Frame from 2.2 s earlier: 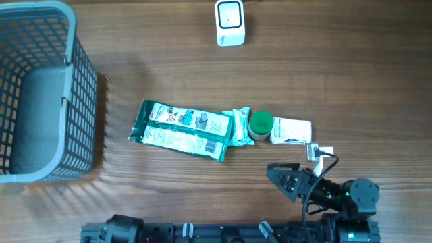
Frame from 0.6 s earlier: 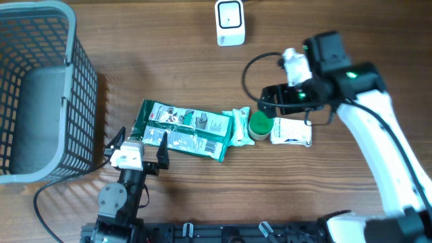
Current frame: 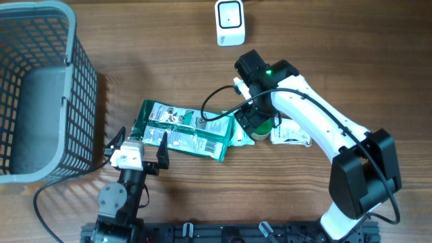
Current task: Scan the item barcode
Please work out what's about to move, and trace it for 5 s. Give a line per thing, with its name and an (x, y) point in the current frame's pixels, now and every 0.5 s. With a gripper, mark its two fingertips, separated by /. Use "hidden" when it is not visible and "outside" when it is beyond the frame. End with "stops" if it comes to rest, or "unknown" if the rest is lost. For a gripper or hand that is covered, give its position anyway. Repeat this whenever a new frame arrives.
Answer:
jar with green lid: (261, 126) (260, 127) (256, 129) (257, 130) (258, 130) (254, 119) (251, 110) (252, 108) (253, 105) stops
robot's right gripper: (248, 127)/(274, 109) (251, 134)/(270, 121) (239, 122)/(267, 119) (244, 130)/(272, 116) (251, 138)/(266, 128) (244, 124)/(264, 122) (236, 109)/(265, 120) (235, 112)/(265, 121) (219, 93)/(251, 105) (247, 76)/(269, 102) (242, 93)/(264, 115)

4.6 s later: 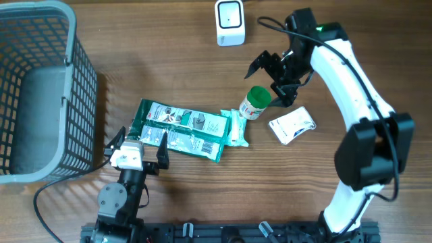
jar with green lid: (254, 103) (254, 103) (254, 104) (248, 112) (236, 112) (223, 119) (213, 133) (227, 88) hidden hidden hidden
light teal wipes pack: (234, 128) (234, 128) (234, 128) (230, 134) stops
robot's right gripper: (246, 78)/(268, 103) (242, 94)/(264, 114) (238, 99)/(257, 118) (239, 109)/(253, 121) (236, 101)/(253, 111) (199, 116)/(217, 124) (192, 133)/(215, 135) (222, 53)/(248, 54) (222, 7)/(244, 7) outside (306, 34)/(327, 40)

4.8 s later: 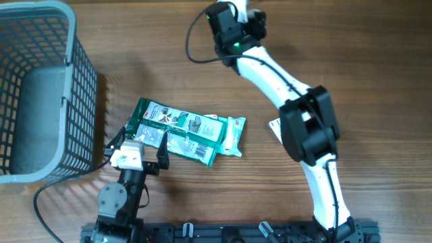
robot's right gripper: (249, 21)/(269, 18) (402, 70)/(418, 90) (418, 89)/outside (418, 70)/outside (430, 61)/outside (427, 86)/outside outside (422, 72)/outside (292, 79)/(318, 101) (294, 102)/(330, 125) (292, 112)/(313, 135)

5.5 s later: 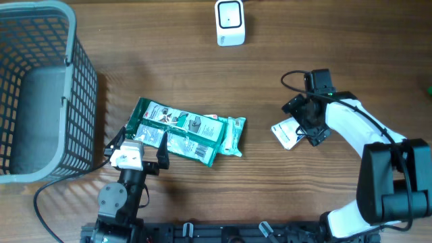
white packet: (293, 130) (282, 125) (255, 95) (243, 91) (236, 82) (247, 31) (252, 5) (242, 9) (234, 8) (288, 25) (400, 71)
robot's right gripper: (289, 113)/(309, 136) (286, 108)/(297, 123) (251, 74)/(259, 84) (247, 77)/(247, 80) (227, 72)/(237, 73) (243, 8)/(261, 7) outside (223, 4)/outside (210, 3)/outside outside (404, 74)/(419, 73)

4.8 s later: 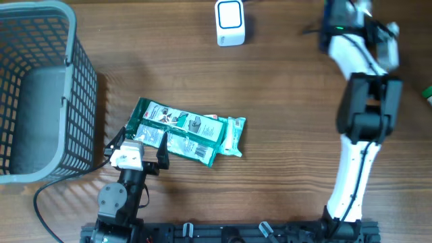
white packet: (387, 47) (417, 105) (412, 105) stops
green 3M gloves package: (175, 132) (175, 132) (175, 132) (175, 132) (175, 132) (174, 137) (173, 140) (174, 143) (185, 146) (211, 112) (218, 96)
small red tissue pack: (210, 127) (210, 127) (210, 127) (210, 127) (210, 128) (208, 134) (206, 139) (206, 141) (205, 148) stops
robot's right gripper: (386, 45)/(398, 40) (390, 73)/(420, 87) (219, 66)/(244, 67) (185, 112)/(208, 106) (181, 117)/(203, 112) (174, 130)/(193, 125) (171, 135)/(191, 130) (162, 139)/(176, 133) (194, 130)/(194, 130) (209, 110)/(209, 110) (212, 103)/(212, 103)

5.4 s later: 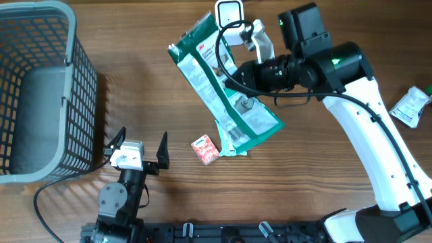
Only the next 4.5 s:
green 3M gloves package: (225, 82) hidden (229, 16) (227, 17) (354, 49) (408, 77) (396, 92) stops
robot's right gripper: (227, 83)/(227, 83) outside outside (190, 12)/(190, 12) (377, 6)/(378, 6) (424, 53)/outside outside/(370, 27) (243, 32)/(289, 30) (223, 96)/(251, 76) (220, 127)/(247, 130)

